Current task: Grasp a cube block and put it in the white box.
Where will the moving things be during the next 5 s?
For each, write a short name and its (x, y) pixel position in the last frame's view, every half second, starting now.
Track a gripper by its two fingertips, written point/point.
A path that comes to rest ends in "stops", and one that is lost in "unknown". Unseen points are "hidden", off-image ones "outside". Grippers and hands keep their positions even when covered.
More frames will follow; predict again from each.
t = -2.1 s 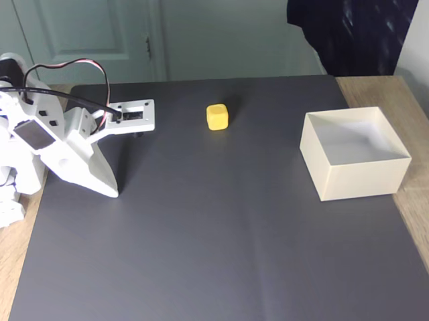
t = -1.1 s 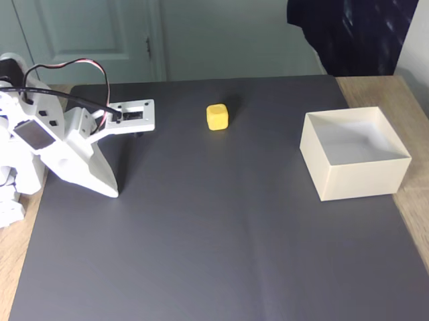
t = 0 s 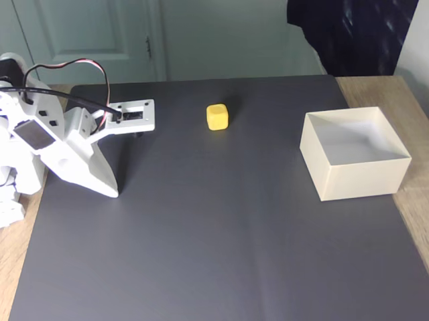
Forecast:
gripper: (119, 193)/(119, 193) (119, 193)/(119, 193) (119, 193)/(119, 193) (119, 191)/(120, 190) (134, 178)/(135, 177) (177, 128)/(177, 127) (222, 106)/(223, 105) (232, 108)/(232, 107) (234, 116)/(246, 90) (232, 133)/(247, 105) (245, 130)/(258, 105)

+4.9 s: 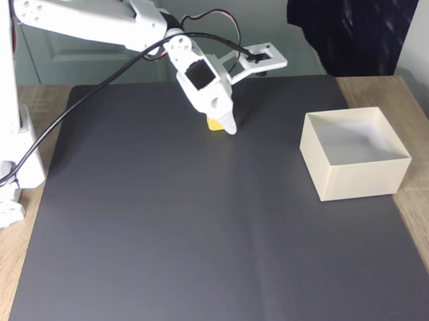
yellow cube: (217, 117) (217, 117) (218, 119) (230, 101) (269, 66) (313, 63) (348, 88) (363, 108) (349, 131) (329, 155) (329, 155)
gripper: (245, 131)/(259, 105) (241, 133)/(252, 112) (237, 132)/(242, 121) (238, 126)/(243, 115) (292, 61)/(296, 47) (351, 44)/(355, 27) (388, 88)/(394, 71) (397, 122)/(403, 106) (397, 121)/(403, 105) (394, 122)/(408, 90) (356, 88)/(356, 88)

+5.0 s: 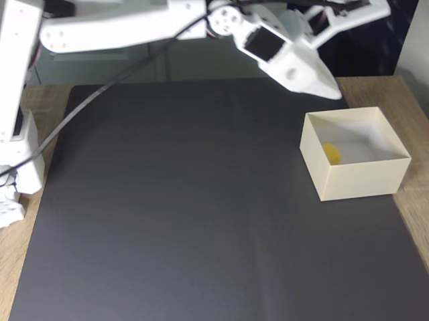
gripper: (356, 88)/(356, 88) (272, 79)/(272, 79) (228, 86)/(228, 86) (206, 88)/(206, 88) (192, 90)/(192, 90) (184, 98)/(184, 98) (176, 123)/(176, 123) (140, 161)/(140, 161) (129, 170)/(129, 170) (125, 177)/(125, 177) (120, 186)/(120, 186)

